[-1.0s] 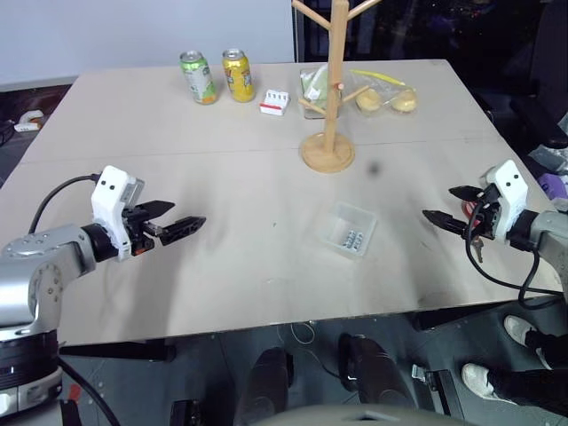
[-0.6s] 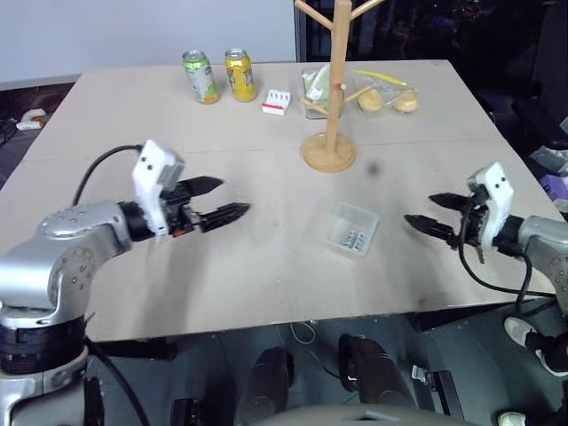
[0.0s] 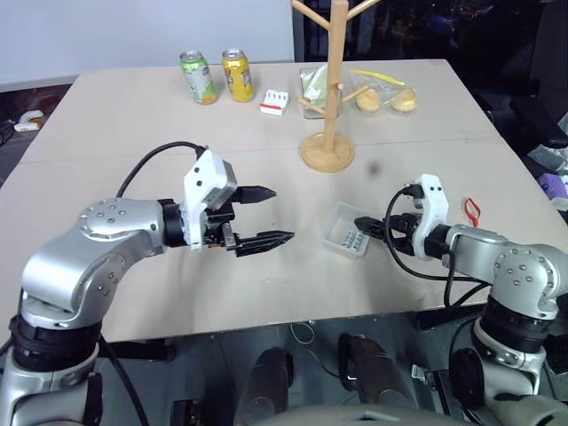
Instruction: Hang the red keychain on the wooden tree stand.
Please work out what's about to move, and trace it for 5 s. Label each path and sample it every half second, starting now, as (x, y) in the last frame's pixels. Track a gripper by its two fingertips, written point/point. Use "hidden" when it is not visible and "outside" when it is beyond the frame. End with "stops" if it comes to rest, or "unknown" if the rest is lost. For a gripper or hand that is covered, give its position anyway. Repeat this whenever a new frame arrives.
clear plastic box with batteries: (348, 230) (345, 241) (366, 201) (391, 157) (395, 155) (395, 155) (395, 155) (395, 155) (395, 155) hidden hidden
red keychain with key: (475, 229) (475, 229) (475, 229) (475, 229) (475, 229) (475, 229) (475, 229) (475, 229) (467, 228) (350, 130) (345, 113)
left gripper: (295, 234)/(277, 193) (292, 227)/(272, 188) (298, 216)/(277, 178) (309, 176)/(282, 145) (316, 181)/(290, 149) (330, 201)/(308, 165) (343, 221)/(327, 180) (347, 229)/(333, 187) (341, 220)/(325, 180) (274, 135)/(244, 120) (280, 133)/(248, 116)
right gripper: (356, 225)/(354, 220) (358, 235)/(355, 232) (381, 193)/(378, 190) (402, 154)/(400, 149) (408, 163)/(411, 159) (429, 187)/(446, 184) (450, 211)/(480, 208) (467, 222)/(470, 219) (458, 222)/(461, 218) (351, 126)/(357, 121) (342, 107)/(348, 102)

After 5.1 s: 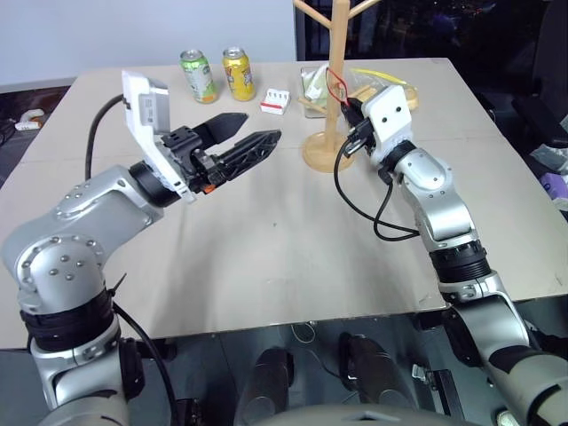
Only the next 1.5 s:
red keychain with key: (344, 110) (349, 114) (346, 113) (328, 112)
left gripper: (281, 132)/(248, 115) (286, 129)/(253, 111) (282, 127)/(249, 107) (260, 138)/(226, 114)
right gripper: (341, 103)/(346, 99) (349, 103)/(354, 99) (346, 116)/(357, 107) (353, 159)/(379, 130)

